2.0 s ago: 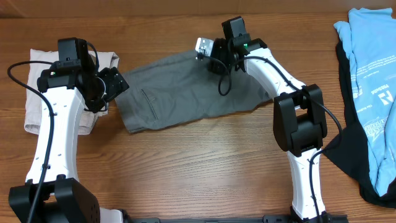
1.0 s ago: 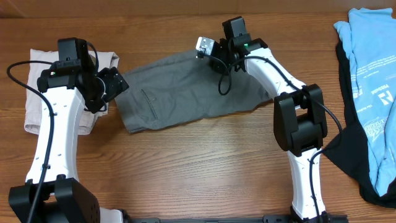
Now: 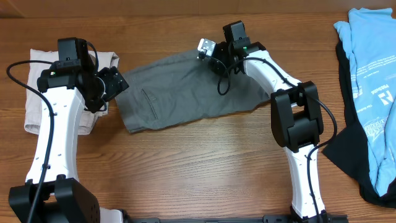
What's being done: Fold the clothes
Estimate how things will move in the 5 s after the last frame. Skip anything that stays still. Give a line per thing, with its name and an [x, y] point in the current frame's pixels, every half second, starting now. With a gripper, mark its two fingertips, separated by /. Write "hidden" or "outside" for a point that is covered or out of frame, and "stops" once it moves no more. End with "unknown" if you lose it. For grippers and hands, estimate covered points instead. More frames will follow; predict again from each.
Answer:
grey shorts: [194, 90] [196, 89] [201, 86] [205, 82] stops
robot's left gripper: [107, 100]/[126, 85] [107, 100]/[126, 85] [107, 100]/[125, 85] [106, 100]/[125, 85] [106, 100]/[125, 85] [114, 93]/[133, 81] [140, 88]/[153, 82] [138, 89]/[152, 84] [134, 83]/[150, 79] [162, 54]/[162, 54] [164, 69]/[164, 69]
robot's right gripper: [211, 62]/[211, 62] [210, 54]/[210, 54] [214, 51]/[214, 51] [218, 48]/[222, 42] [225, 40]/[243, 33] [231, 44]/[240, 42] [234, 46]/[243, 45] [235, 51]/[251, 49] [263, 45]/[282, 46] [224, 44]/[224, 44] [200, 59]/[200, 59]

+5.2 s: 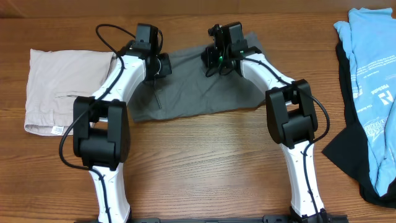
robot's left gripper: [163, 70]/[163, 70] [162, 74]/[162, 74] [147, 53]/[147, 53] [144, 86]/[144, 86] [121, 93]/[130, 89] [120, 108]/[140, 97] [127, 109]/[145, 98] [131, 104]/[147, 93] [140, 97]/[144, 94] [143, 99]/[143, 99] [139, 79]/[139, 79]
robot's right gripper: [202, 56]/[204, 56] [202, 45]/[213, 44] [250, 57]/[259, 58] [256, 97]/[264, 98] [252, 97]/[268, 102] [241, 87]/[259, 90] [231, 86]/[249, 87] [218, 88]/[236, 86] [218, 87]/[236, 86] [224, 80]/[226, 80] [203, 102]/[203, 102]

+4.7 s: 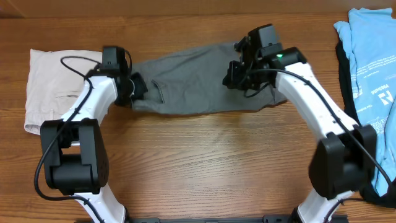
grey shorts: [209, 79] [206, 80] [205, 85] [204, 88] [201, 90] stops
robot's left gripper: [141, 92]/[141, 92] [142, 80]/[142, 79] [143, 68]/[143, 68] [143, 68]/[143, 68] [144, 62]/[145, 62] [145, 68]/[145, 68] stops
robot's right gripper: [222, 85]/[222, 85] [197, 110]/[197, 110] [187, 118]/[187, 118] [203, 81]/[203, 81] [185, 104]/[185, 104] [188, 102]/[188, 102] [189, 82]/[189, 82] [174, 84]/[174, 84] [177, 79]/[177, 79] [178, 69]/[178, 69] [174, 73]/[175, 73]

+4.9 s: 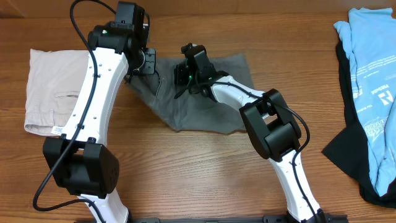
grey shorts: [200, 93] [200, 93] [206, 93] [216, 94] [223, 94] [225, 95] [229, 95] [231, 95] [231, 95] [231, 95] [227, 95]
robot's left gripper: [143, 69]/[143, 69] [141, 68]/[141, 68] [160, 67]/[160, 67] [190, 65]/[190, 65] [208, 66]/[209, 66] [213, 68]/[213, 68] [216, 66]/[217, 66] [216, 67]/[216, 67] [214, 68]/[214, 69] [213, 70]/[213, 70] [202, 69]/[202, 69]
robot's right gripper: [175, 72]/[175, 72] [192, 65]/[199, 65] [265, 77]/[268, 78] [265, 100]/[267, 101] [262, 110]/[264, 110] [262, 106]/[265, 107] [267, 98]/[269, 98] [247, 113]/[247, 113] [229, 114]/[229, 114] [249, 119]/[249, 119] [260, 115]/[260, 115]

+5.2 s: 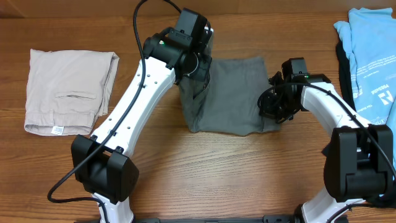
grey shorts: [225, 95] [218, 94] [201, 95] [199, 96] [201, 97] [204, 97] [208, 99] [211, 101] stops
robot's left gripper: [198, 68]/[198, 68] [178, 64]/[178, 64] [152, 57]/[152, 57] [153, 57]/[153, 57] [162, 59]/[162, 59] [172, 61]/[172, 61] [183, 59]/[183, 59] [209, 75]/[209, 75] [227, 85]/[234, 86] [216, 66]/[234, 66] [191, 64]/[208, 64]
robot's right gripper: [260, 114]/[260, 114] [251, 119]/[251, 119] [218, 121]/[218, 121] [244, 119]/[244, 119] [250, 122]/[250, 122] [248, 120]/[248, 120] [246, 127]/[246, 127] [246, 128]/[246, 128] [244, 128]/[247, 128] [249, 112]/[263, 115] [243, 94]/[248, 95]

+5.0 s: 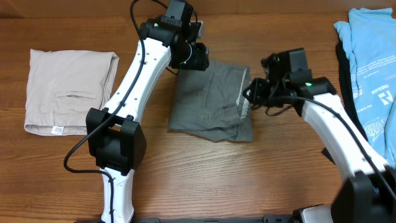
grey shorts: [212, 100] [212, 100] [212, 100] [213, 100] [216, 101] [224, 102] stops
robot's left gripper: [191, 64]/[208, 64] [178, 74]/[195, 75] [177, 74]/[195, 75] [177, 74]/[195, 75] [177, 72]/[196, 74] [178, 71]/[196, 73] [182, 68]/[196, 68] [214, 62]/[214, 62] [226, 81]/[226, 81] [230, 56]/[231, 56] [239, 81]/[239, 81]
robot's right gripper: [243, 94]/[248, 95] [233, 97]/[241, 99] [233, 95]/[239, 96] [236, 96]/[236, 96] [247, 91]/[247, 91] [257, 104]/[257, 104] [256, 98]/[268, 101] [244, 113]/[244, 113] [243, 147]/[243, 147] [241, 131]/[241, 131] [251, 92]/[251, 92]

